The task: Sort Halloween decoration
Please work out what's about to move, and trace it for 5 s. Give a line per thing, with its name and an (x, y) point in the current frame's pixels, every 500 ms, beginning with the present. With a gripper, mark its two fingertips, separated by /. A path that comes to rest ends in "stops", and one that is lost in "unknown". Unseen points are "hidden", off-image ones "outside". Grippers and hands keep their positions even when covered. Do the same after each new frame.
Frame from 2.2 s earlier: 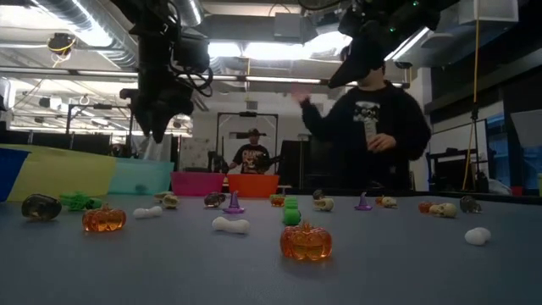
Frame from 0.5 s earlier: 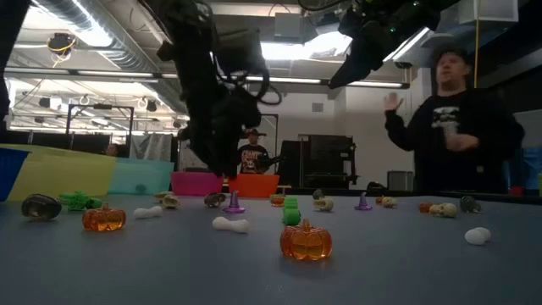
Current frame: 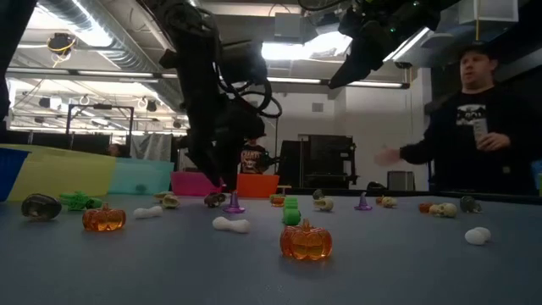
robot's left gripper: (219, 189)/(232, 190) (216, 199)/(228, 200) (217, 201)/(226, 203) (217, 204)/(225, 205) (218, 205)/(223, 205) (218, 205)/(222, 205) (220, 205)/(220, 205) (222, 186)/(222, 186) (181, 138)/(181, 138) (95, 117)/(95, 117) (49, 139)/(49, 139)

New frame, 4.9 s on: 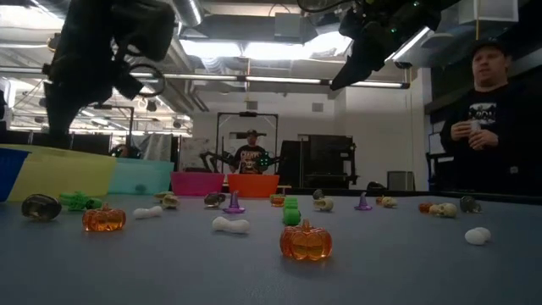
dark translucent skull: (214, 200) (214, 200) (214, 200) (214, 200) (214, 200) (214, 200) (214, 200) (215, 200) (215, 201) (215, 201) (67, 194)
robot's left gripper: (54, 136)/(54, 136) (54, 138)/(54, 142) (66, 131)/(70, 136) (187, 101)/(196, 94) (218, 86)/(224, 75) (220, 150)/(225, 146) (209, 196)/(214, 198) (216, 203)/(221, 206) (215, 206)/(219, 208) (216, 205)/(218, 207) (216, 188)/(219, 189)

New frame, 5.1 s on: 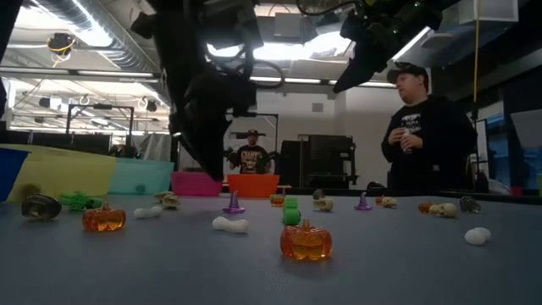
dark translucent skull: (30, 192) (25, 193) (21, 194) (18, 195) (18, 195) (18, 195) (18, 195) (21, 195) (43, 194) (56, 194) (56, 194)
blue plastic basket: (8, 175) (8, 175) (8, 175) (8, 175) (8, 175) (8, 175) (8, 175) (12, 175) (16, 174) (16, 167) (19, 165)
yellow plastic bin: (56, 173) (56, 173) (56, 173) (56, 173) (56, 173) (56, 173) (56, 173) (60, 173) (71, 173) (78, 173) (78, 173)
teal plastic bin: (138, 176) (138, 176) (138, 176) (138, 176) (138, 176) (138, 176) (138, 176) (144, 176) (153, 177) (158, 177) (158, 177)
robot's left gripper: (216, 179)/(219, 180) (185, 169)/(186, 169) (129, 169)/(126, 163) (90, 163)/(82, 159) (17, 139)/(10, 130) outside outside outside outside outside outside

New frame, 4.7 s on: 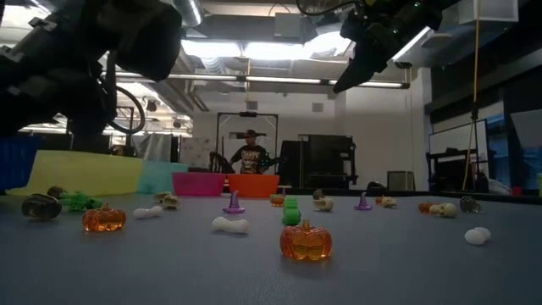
dark translucent skull: (56, 194) (56, 194) (65, 194) (104, 196) (119, 196) stops
blue plastic basket: (16, 163) (21, 166) (31, 170) (46, 169) (26, 156) (27, 158) (29, 161) (28, 172) (28, 177) stops
robot's left gripper: outside outside (26, 181)/(26, 181) (81, 168)/(81, 168) outside (1, 142)/(1, 142) (2, 142)/(2, 142) (0, 141)/(2, 143) (2, 133)/(9, 138) (106, 123)/(116, 118) (151, 134)/(158, 130)

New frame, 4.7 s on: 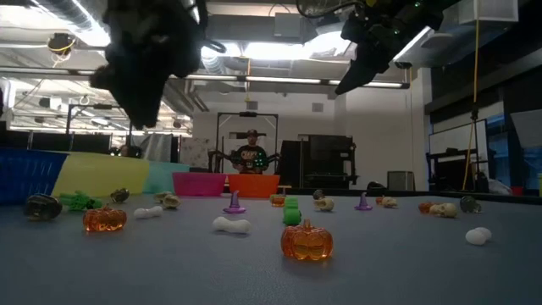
robot's left gripper: (141, 130)/(150, 126) (153, 138)/(161, 134) (134, 165)/(142, 165) (129, 170)/(129, 171) (132, 171)/(129, 174) (114, 192)/(110, 196) (116, 200)/(112, 205) (115, 203)/(112, 206) stops

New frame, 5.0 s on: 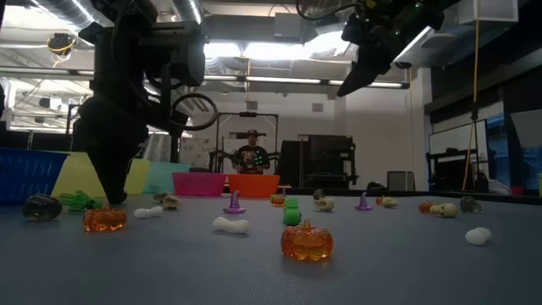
dark translucent skull: (119, 197) (154, 166) (190, 136) (225, 105) (220, 105) (195, 105) (164, 98) (137, 89) (91, 74) (40, 57) hidden
robot's left gripper: (113, 204)/(112, 206) (127, 197)/(127, 198) (175, 162)/(176, 162) (226, 112)/(228, 110) (226, 110)/(229, 109) (197, 112)/(198, 111) (152, 103)/(152, 102) (134, 98)/(134, 97) (103, 75)/(102, 72) outside outside
robot's right gripper: (341, 91)/(339, 96) (341, 91)/(339, 96) (341, 91)/(339, 96) (336, 93)/(335, 94) (332, 92)/(331, 89) (329, 88)/(329, 87) (319, 75)/(319, 74) (319, 75)/(319, 75) (326, 88)/(328, 89) stops

